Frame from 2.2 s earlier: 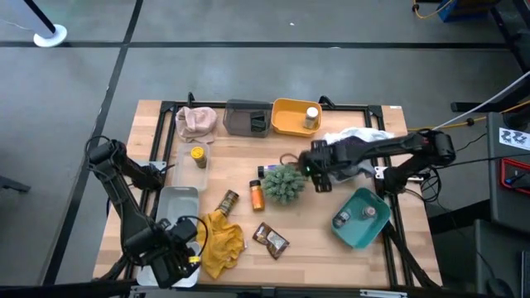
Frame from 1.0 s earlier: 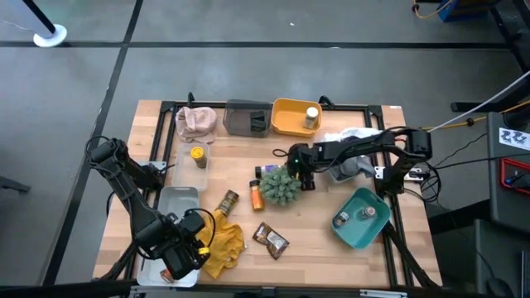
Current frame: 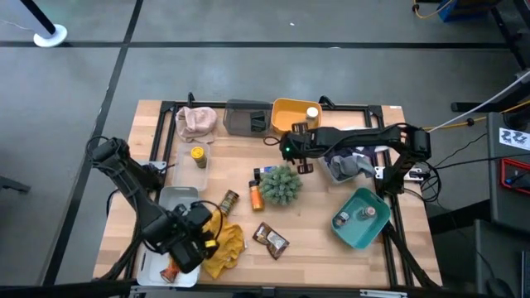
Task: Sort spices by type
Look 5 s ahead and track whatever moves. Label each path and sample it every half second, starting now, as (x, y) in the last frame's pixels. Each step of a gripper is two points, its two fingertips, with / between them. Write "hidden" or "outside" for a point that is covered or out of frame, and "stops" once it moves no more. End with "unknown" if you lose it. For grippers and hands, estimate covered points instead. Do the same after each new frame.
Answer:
brown and white packet: hidden (270, 144) (261, 149) (258, 151) hidden (257, 151) (255, 151) (224, 195) (195, 243) hidden hidden
robot's left gripper: (207, 224)/(215, 233) (230, 179)/(239, 187) (242, 161)/(251, 170) (249, 154)/(257, 163) (251, 151)/(258, 160) (255, 155)/(256, 156) (256, 163)/(256, 163) (228, 188)/(229, 189) (185, 234)/(185, 234) (163, 258)/(163, 259) (159, 254)/(164, 260)
robot's right gripper: (296, 149)/(296, 148) (280, 140)/(280, 140) (266, 148)/(266, 148) (262, 155)/(262, 155) (263, 158)/(262, 157) (262, 158)/(262, 157) (266, 160)/(265, 157) (269, 161)/(268, 154) (275, 164)/(275, 157) (278, 166)/(278, 159) (279, 166)/(279, 159)

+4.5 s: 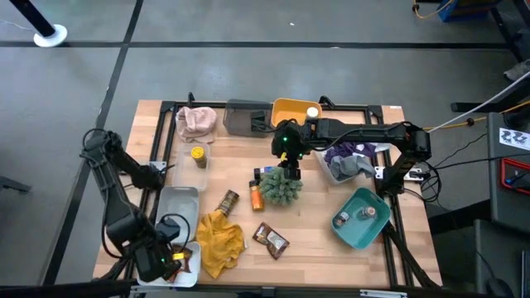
dark brown packet: (271, 240) (271, 240) (271, 240) (271, 240) (271, 240) (271, 240) (271, 241) (271, 241) (274, 238) (295, 233) (250, 237)
robot's left gripper: (163, 258)/(163, 259) (159, 254)/(164, 260) (201, 237)/(205, 244) (254, 227)/(255, 236) (263, 230)/(261, 237) (268, 228)/(266, 240) (270, 225)/(267, 239) (268, 227)/(265, 236) (271, 231)/(271, 233) (291, 223)/(290, 225) (241, 222)/(242, 225)
robot's right gripper: (278, 166)/(278, 159) (279, 166)/(279, 159) (289, 166)/(289, 159) (303, 169)/(302, 162) (302, 169)/(302, 162) (311, 165)/(310, 157) (322, 163)/(321, 155) (324, 168)/(323, 161) (326, 171)/(325, 163) (333, 172)/(332, 164) (331, 176)/(330, 168)

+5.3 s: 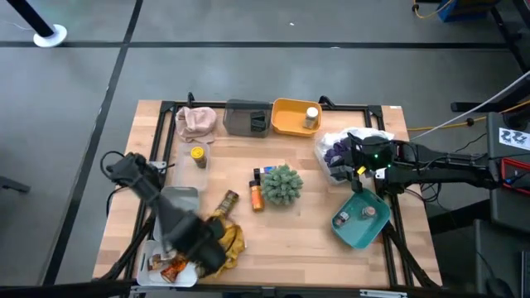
dark brown packet: (204, 260) hidden (181, 265) stops
robot's left gripper: (201, 245)/(201, 247) (169, 262)/(172, 265) (174, 252)/(181, 259) (205, 225)/(214, 230) (235, 215)/(243, 218) (238, 203)/(246, 206) (247, 200)/(255, 202) (251, 195)/(261, 196) (248, 192)/(260, 194) (250, 191)/(260, 194) (254, 192)/(260, 195)

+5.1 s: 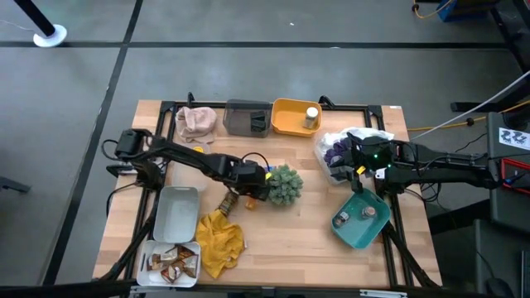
orange spice jar with black lid: (253, 195) (233, 194) (214, 192) (199, 190) (192, 187) (192, 185) (192, 189) (191, 195) (190, 201) stops
robot's left gripper: (254, 191)/(260, 194) (242, 191)/(248, 194) (211, 188)/(218, 192) (197, 190)/(204, 194) (191, 187)/(198, 191) (192, 184)/(199, 189) (194, 189)/(203, 196) (194, 190)/(204, 199) (194, 190)/(204, 198) (193, 189)/(202, 197) (200, 179)/(208, 187)
robot's right gripper: (331, 176)/(330, 168) (331, 176)/(330, 168) (331, 176)/(330, 168) (331, 176)/(330, 168) (329, 174)/(329, 167) (329, 170)/(329, 164) (329, 170)/(329, 163) (329, 170)/(329, 163) (329, 170)/(329, 163) (329, 170)/(329, 163) (319, 163)/(319, 156)

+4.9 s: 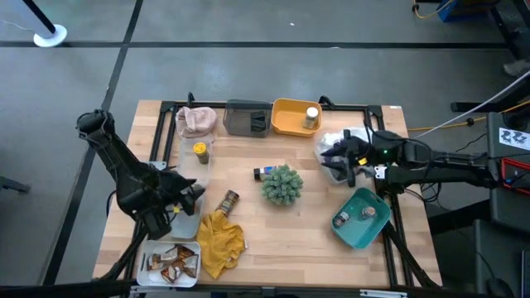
purple-labelled spice jar: (267, 173) (267, 173) (267, 173) (267, 173) (267, 173) (267, 173) (267, 172) (267, 171) (260, 170) (246, 174) (223, 183)
robot's left gripper: (198, 181)/(206, 190) (218, 175)/(226, 185) (247, 161)/(253, 173) (258, 164)/(262, 176) (257, 168)/(260, 180) (258, 167)/(261, 179) (258, 168)/(260, 180) (258, 169)/(260, 178) (254, 168)/(256, 177) (235, 172)/(238, 180) (203, 177)/(208, 185)
robot's right gripper: (321, 163)/(321, 156) (311, 167)/(311, 160) stops

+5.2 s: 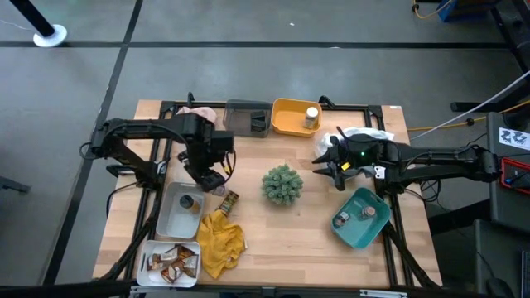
purple-labelled spice jar: (213, 188) (210, 191) (206, 199) (212, 186) (218, 172) (228, 165) (267, 162) (278, 169) (285, 171) (289, 170) (290, 171)
robot's left gripper: (201, 183)/(208, 190) (199, 189)/(208, 194) (197, 196)/(206, 203) (202, 184)/(209, 191) (206, 164)/(211, 172) (209, 163)/(216, 169) (253, 166)/(260, 169) (264, 173)/(271, 175) (269, 173)/(277, 174) stops
robot's right gripper: (312, 171)/(312, 164) (314, 173)/(314, 166) (315, 174)/(315, 166) (315, 174)/(315, 167) (317, 175)/(316, 168) (315, 173)/(314, 166) (308, 168)/(307, 161) (295, 172)/(293, 162) (289, 183)/(285, 166) (286, 181)/(284, 165) (286, 180)/(284, 170)

